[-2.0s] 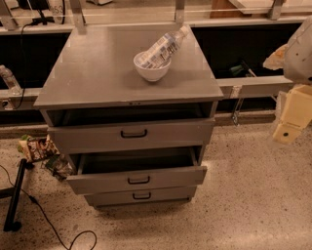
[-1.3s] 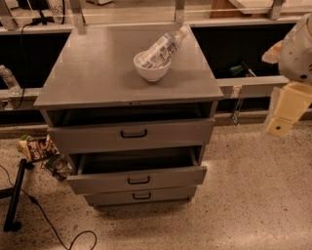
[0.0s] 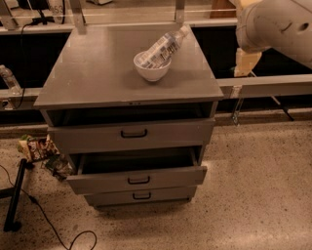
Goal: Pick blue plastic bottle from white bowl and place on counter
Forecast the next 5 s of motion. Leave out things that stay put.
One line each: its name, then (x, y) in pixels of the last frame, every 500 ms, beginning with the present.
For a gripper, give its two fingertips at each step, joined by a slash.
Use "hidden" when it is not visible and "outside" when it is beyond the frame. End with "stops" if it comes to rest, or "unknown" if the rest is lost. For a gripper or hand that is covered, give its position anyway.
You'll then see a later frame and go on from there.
robot gripper: (232, 0)/(237, 76) (228, 0)/(234, 67) (221, 0)/(229, 62) (206, 0)/(215, 60) (194, 0)/(205, 61) (179, 4)/(201, 64) (169, 7)/(197, 62) (161, 8)/(186, 56) (160, 20)/(177, 51) (165, 28)/(176, 49) (170, 28)/(179, 46)

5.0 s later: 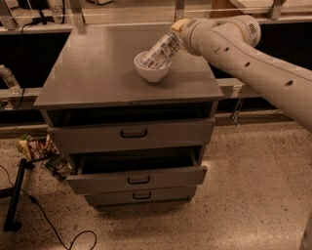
clear plastic bottle with blue label: (166, 47) (168, 31) (181, 6) (190, 6) (194, 17) (197, 27) (203, 27) (202, 36) (202, 40) (198, 42) (193, 47)
robot gripper: (170, 28)/(179, 46) (176, 14)/(183, 27) (192, 0)/(199, 3) (201, 0)/(208, 4) (203, 1)/(210, 12) (205, 3)/(212, 19) (211, 4)/(216, 19) (208, 13)/(215, 25) (206, 17)/(213, 28) (199, 20)/(207, 29) (192, 26)/(201, 33)

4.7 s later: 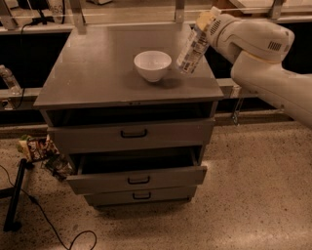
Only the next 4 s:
clear plastic bottle with blue label: (196, 43) (191, 49) (188, 55) (186, 59) (186, 59) (181, 59) stops
robot gripper: (196, 22)/(205, 30) (190, 29)/(199, 34) (186, 34)/(195, 38) (183, 38)/(193, 41) (182, 39)/(192, 41) (173, 38)/(189, 38) (167, 33)/(186, 32) (168, 22)/(186, 20) (177, 0)/(194, 2)

